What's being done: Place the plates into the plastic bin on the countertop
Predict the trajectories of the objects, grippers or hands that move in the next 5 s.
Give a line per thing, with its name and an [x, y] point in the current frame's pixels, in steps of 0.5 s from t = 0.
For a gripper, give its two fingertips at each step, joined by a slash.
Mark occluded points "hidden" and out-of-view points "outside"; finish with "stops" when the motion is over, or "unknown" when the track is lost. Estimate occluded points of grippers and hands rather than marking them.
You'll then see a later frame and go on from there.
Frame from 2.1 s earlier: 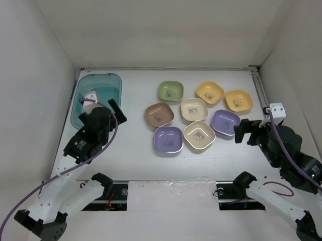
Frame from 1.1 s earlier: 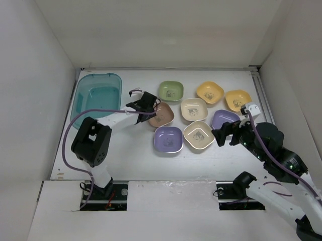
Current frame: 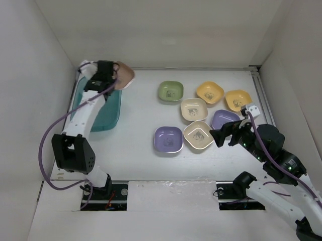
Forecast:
brown plate: [121, 76] [99, 86] [102, 96] [102, 96] [102, 96] [102, 96] [102, 96] [102, 96] hidden hidden hidden
purple plate: [169, 139] [169, 139] [169, 139] [169, 139] [163, 135] [141, 117] [99, 79] [103, 94] stops
green plate: [171, 91] [171, 91] [171, 91] [171, 91] [171, 91] [171, 91] [171, 91] [171, 91] [171, 91] [170, 92] [154, 84]
robot's left gripper: [107, 85]/[107, 84] [93, 100]/[94, 99] [94, 89]/[105, 74] [151, 126]/[169, 124] [149, 144]/[154, 143] [132, 122]/[133, 122] [91, 91]/[91, 90] [92, 105]/[101, 91] [145, 85]/[161, 77] [154, 102]/[165, 99] [151, 91]/[152, 91]
robot's right gripper: [210, 130]/[227, 123] [207, 132]/[223, 124] [205, 132]/[221, 124] [209, 132]/[226, 124] [211, 131]/[227, 124] [209, 131]/[226, 123] [201, 133]/[216, 125] [200, 133]/[216, 125] [202, 130]/[218, 123] [206, 128]/[223, 122] [205, 128]/[222, 123]

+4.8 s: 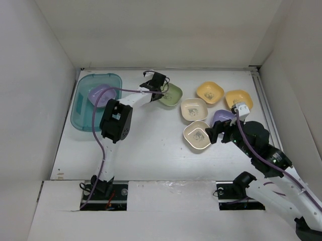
green plate: [170, 94] [128, 67] [102, 88] [102, 91] [102, 95] stops
cream plate: [194, 109] [194, 109] [194, 109] [194, 109] [194, 109] [194, 109] [190, 109] [168, 102] [119, 84] [103, 91] [102, 95]
robot's left gripper: [156, 97]/[156, 97] [114, 78]/[114, 77] [92, 102]/[93, 101] [97, 105]/[97, 104] [98, 102]/[100, 85] [166, 105]/[181, 99] [174, 112]/[184, 110] [161, 106]/[161, 105] [98, 84]/[99, 84] [89, 103]/[98, 91] [158, 103]/[175, 97]
robot's right gripper: [206, 128]/[223, 123] [205, 129]/[221, 122] [202, 131]/[218, 124] [202, 133]/[218, 125] [202, 133]/[218, 125] [212, 124]/[231, 122] [217, 124]/[236, 122] [218, 125]/[237, 123] [210, 126]/[228, 123] [209, 127]/[227, 122] [218, 125]/[237, 124]

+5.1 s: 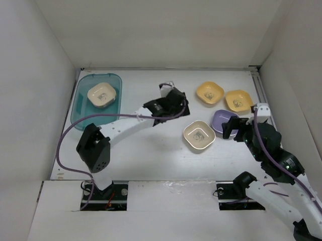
cream plate: [199, 135] [200, 135] [158, 117] [118, 99] [101, 93] stops
purple plate: [226, 123] [226, 123] [226, 123] [226, 123] [226, 123] [226, 123] [226, 123] [226, 123] [226, 123] [206, 122] [124, 72]
robot's left gripper: [168, 115]/[186, 110] [174, 139]/[187, 137] [145, 122]/[146, 122] [94, 82]/[94, 81] [84, 99]/[88, 94] [115, 78]/[131, 70] [191, 121]/[208, 125] [201, 118]/[217, 121] [205, 118]/[215, 119] [195, 121]/[195, 121] [104, 78]/[105, 77]
robot's right gripper: [223, 123]/[243, 123] [229, 122]/[249, 122] [227, 123]/[246, 123] [216, 125]/[235, 123] [213, 126]/[231, 122] [219, 126]/[238, 123] [242, 121]/[263, 122] [239, 125]/[260, 126] [238, 126]/[259, 126] [233, 124]/[253, 124] [201, 111]/[219, 108]

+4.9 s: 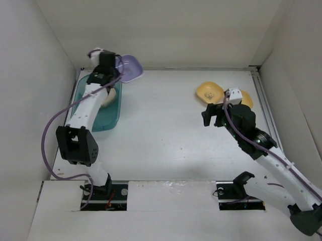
purple plate: [128, 69] [103, 88] [101, 93] stops
yellow plate: [210, 92] [210, 92] [210, 92] [210, 92] [201, 95] [165, 104] [160, 95] [137, 85] [109, 87] [100, 93] [101, 93]
robot's left gripper: [116, 76]/[117, 76] [91, 96]/[92, 96] [84, 99]/[96, 86] [94, 86]/[108, 74] [117, 85]/[134, 78] [134, 92]/[151, 88] [150, 97]/[153, 97] [135, 91]/[136, 91] [88, 89]/[88, 89] [84, 95]/[95, 81] [95, 83]/[108, 72]
robot's right gripper: [203, 112]/[221, 109] [203, 98]/[220, 95] [203, 90]/[219, 86] [198, 100]/[209, 97] [197, 95]/[197, 95] [163, 115]/[163, 115] [160, 106]/[160, 106] [162, 112]/[172, 96] [175, 119]/[188, 107] [192, 104]/[208, 99] [240, 105]/[253, 115]

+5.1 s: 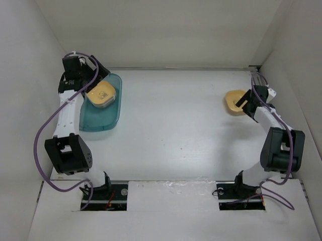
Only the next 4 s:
yellow plate: [239, 100] [239, 100] [212, 103] [186, 92] [178, 94] [111, 76] [101, 91] stops
robot's left gripper: [96, 83]/[109, 72] [103, 84]/[115, 74] [149, 91]/[164, 87] [158, 102]/[174, 101] [164, 98]/[165, 98] [105, 86]/[105, 86] [87, 96]/[97, 85] [95, 85]/[112, 73] [81, 121]/[99, 111]
robot's right gripper: [241, 106]/[254, 117] [245, 109]/[249, 112] [226, 104]/[226, 104] [199, 88]/[199, 88] [189, 92]/[199, 92] [195, 109]/[207, 109] [197, 108]/[208, 108] [198, 101]/[216, 97] [245, 112]/[267, 107]

